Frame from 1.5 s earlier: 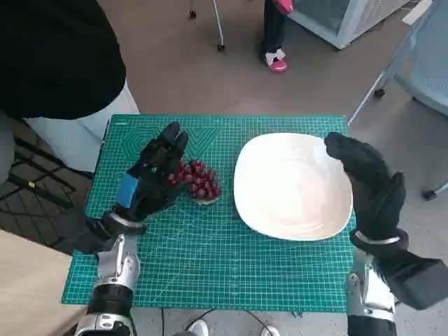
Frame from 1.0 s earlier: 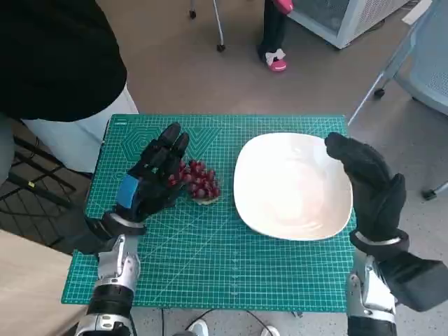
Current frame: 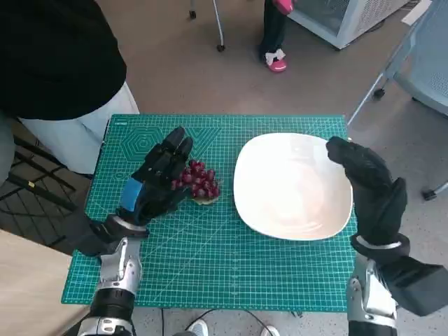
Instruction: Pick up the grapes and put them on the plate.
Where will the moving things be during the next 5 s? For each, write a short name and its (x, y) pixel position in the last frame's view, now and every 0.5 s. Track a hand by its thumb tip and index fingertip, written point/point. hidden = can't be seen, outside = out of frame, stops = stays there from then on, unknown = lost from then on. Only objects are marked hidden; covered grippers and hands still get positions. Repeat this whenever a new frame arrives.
left black-gloved robot hand: (188, 190)/(189, 139) (184, 192)/(191, 139) (179, 194)/(192, 139) (176, 196)/(194, 139) (183, 197)/(198, 143) (190, 197)/(203, 147) (196, 202)/(208, 154) (194, 203)/(209, 155) (194, 203)/(208, 156) (193, 203)/(207, 156) (193, 199)/(208, 158)

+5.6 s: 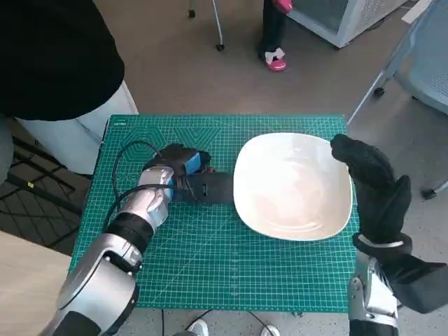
bunch of red grapes: (193, 183) (193, 183) (193, 183) (192, 179) (195, 163) (198, 151) (204, 152) (238, 158) (276, 166) (288, 176) (287, 181)
left black-gloved robot hand: (194, 194)/(209, 160) (193, 192)/(207, 160) (193, 192)/(208, 160) (193, 188)/(209, 159) (197, 174)/(216, 143) (202, 163)/(223, 130) (209, 165)/(230, 131) (242, 171)/(264, 136) (278, 179)/(302, 143) (290, 188)/(318, 149) (292, 193)/(323, 151)
right black-gloved robot hand: (405, 178)/(337, 139) (406, 178)/(337, 138) (406, 177)/(337, 137) (404, 176)/(335, 138) (404, 176)/(334, 138) (403, 176)/(334, 139) (404, 176)/(335, 139) (407, 179)/(339, 139) (420, 188)/(349, 144) (436, 198)/(364, 150) (438, 202)/(369, 152)

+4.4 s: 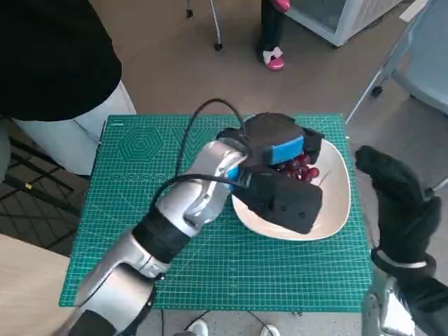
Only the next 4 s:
bunch of red grapes: (288, 175) (287, 180) (286, 185) (284, 187) (282, 188) stops
left black-gloved robot hand: (289, 187)/(316, 149) (291, 192)/(322, 151) (294, 196)/(328, 153) (275, 186)/(303, 143) (251, 173)/(270, 129) (227, 159)/(238, 116) (190, 168)/(201, 126) (174, 176)/(188, 132) (175, 179)/(190, 135)
right black-gloved robot hand: (435, 197)/(363, 150) (438, 201)/(368, 152) (441, 206)/(373, 154) (434, 204)/(367, 153) (424, 201)/(359, 153) (415, 197)/(351, 152) (407, 190)/(343, 149) (398, 183)/(334, 145) (393, 178)/(330, 143)

